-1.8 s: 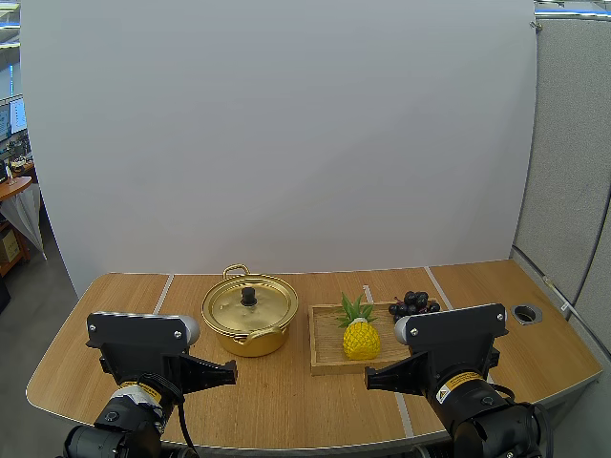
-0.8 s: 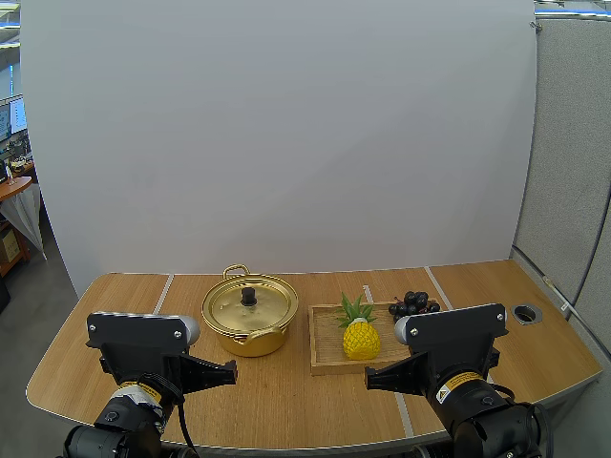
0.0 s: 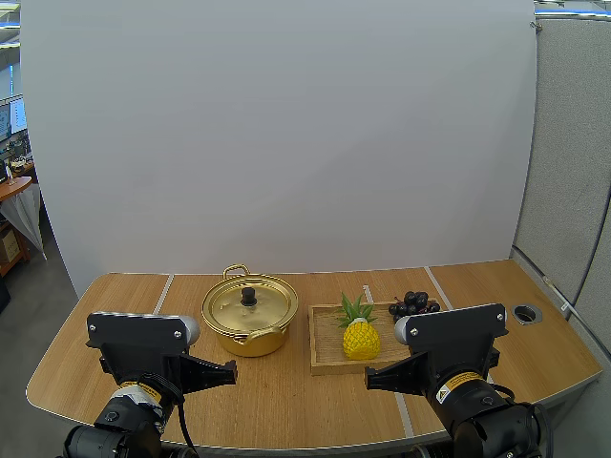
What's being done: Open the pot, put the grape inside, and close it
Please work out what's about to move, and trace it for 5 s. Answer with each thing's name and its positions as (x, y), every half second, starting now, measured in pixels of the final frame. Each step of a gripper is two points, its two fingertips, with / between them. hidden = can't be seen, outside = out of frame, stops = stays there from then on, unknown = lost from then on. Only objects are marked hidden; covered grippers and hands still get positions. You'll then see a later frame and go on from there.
left gripper: (233, 372)/(181, 340) (221, 329)/(166, 294) (209, 312)/(152, 265) (201, 295)/(146, 242) (210, 284)/(167, 242) (220, 273)/(188, 242) (231, 269)/(209, 246) (247, 293)/(231, 263) (253, 298)/(240, 270) (257, 299)/(246, 275) (261, 299)/(251, 280)
right gripper: (369, 378)/(415, 341) (375, 338)/(424, 301) (393, 304)/(444, 268) (405, 277)/(456, 242) (395, 276)/(436, 248) (384, 275)/(416, 253) (375, 274)/(400, 257) stops

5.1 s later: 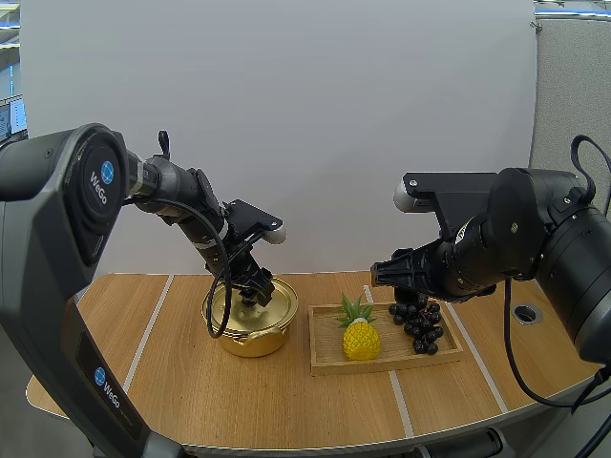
gold pot lid with black knob: (249, 304) (250, 304) (251, 304) (246, 272) (235, 194) (216, 68) hidden hidden hidden hidden hidden
left gripper: (262, 300)/(252, 281) (259, 299)/(251, 285) (257, 299)/(249, 289) (252, 267)/(243, 260) (241, 189)/(231, 182) (223, 66)/(211, 58) outside outside outside outside outside
right gripper: (375, 274)/(400, 257) (375, 274)/(400, 257) (375, 274)/(400, 257) (375, 274)/(400, 257) (375, 274)/(400, 257) (375, 274)/(399, 257) (374, 274)/(399, 257) (372, 271)/(396, 255) (374, 271)/(400, 263) (381, 277)/(408, 277) (390, 285)/(416, 289)

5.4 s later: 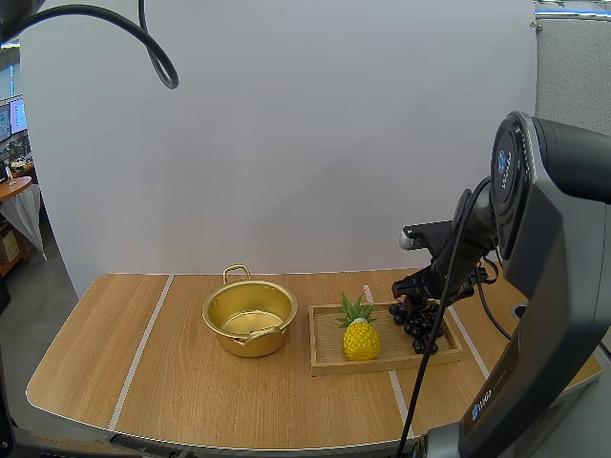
bunch of dark grapes: (418, 322) (418, 322) (416, 322) (414, 322) (412, 322) (418, 293) (373, 227) (292, 231) (242, 259) (249, 292) (248, 303)
right gripper: (396, 291)/(423, 298) (395, 301)/(425, 308) (396, 306)/(423, 310) (397, 311)/(421, 312) (398, 315)/(419, 314) (401, 285)/(423, 283) (354, 220)/(377, 213) (274, 223)/(296, 217) (227, 251)/(248, 246) (237, 285)/(257, 281) (236, 300)/(256, 296)

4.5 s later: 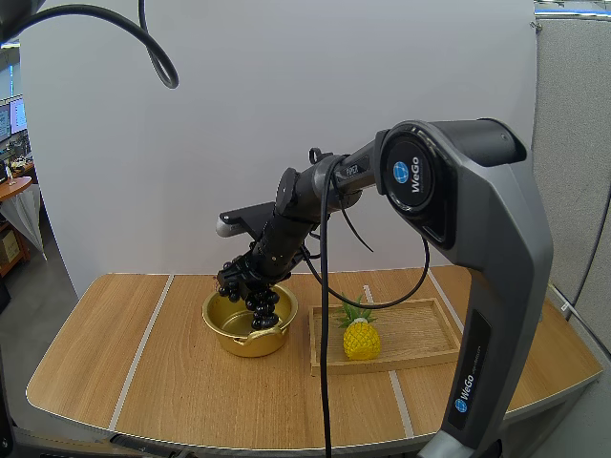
bunch of dark grapes: (249, 292) (248, 303) (248, 306) stops
right gripper: (237, 285)/(257, 281) (236, 300)/(256, 296) (230, 278)/(250, 280) (223, 248)/(243, 257) (216, 218)/(235, 234) (264, 260)/(279, 255) (325, 321)/(336, 288) (355, 353)/(365, 306) (364, 365)/(375, 315) (372, 377)/(386, 323) (372, 377)/(386, 323)

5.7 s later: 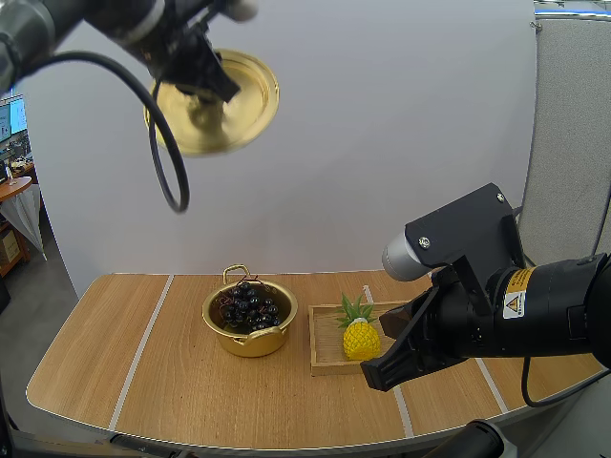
gold pot lid with black knob: (212, 102) (229, 181) (246, 260) (248, 288) (250, 297) (252, 299) (251, 301) stops
left gripper: (217, 96)/(205, 89) (233, 176)/(223, 169) (250, 256)/(241, 249) (253, 286)/(244, 279) (255, 295)/(247, 289) (256, 298)/(248, 291) (256, 299)/(247, 292) (255, 301)/(247, 293) (260, 313)/(259, 286) (258, 297)/(260, 268) (238, 179)/(240, 152)

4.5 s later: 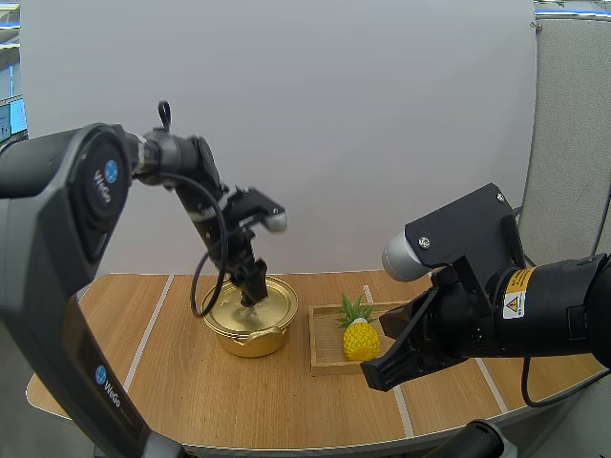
left gripper: (258, 297)/(260, 268) (238, 179)/(240, 152) (194, 91)/(200, 51) (146, 52)/(138, 11) (153, 204)/(128, 133) (169, 228)/(122, 162) (191, 270)/(135, 202) (215, 303)/(159, 249) (223, 331)/(169, 285) (231, 358)/(179, 320) (236, 375)/(184, 342)
right gripper: (372, 377)/(386, 323) (372, 377)/(386, 323) (372, 377)/(386, 323) (371, 377)/(385, 323) (369, 346)/(397, 298) (390, 254)/(432, 206) (390, 250)/(439, 205) (373, 304)/(423, 263) (369, 334)/(417, 294) (365, 364)/(411, 326) (362, 383)/(408, 344)

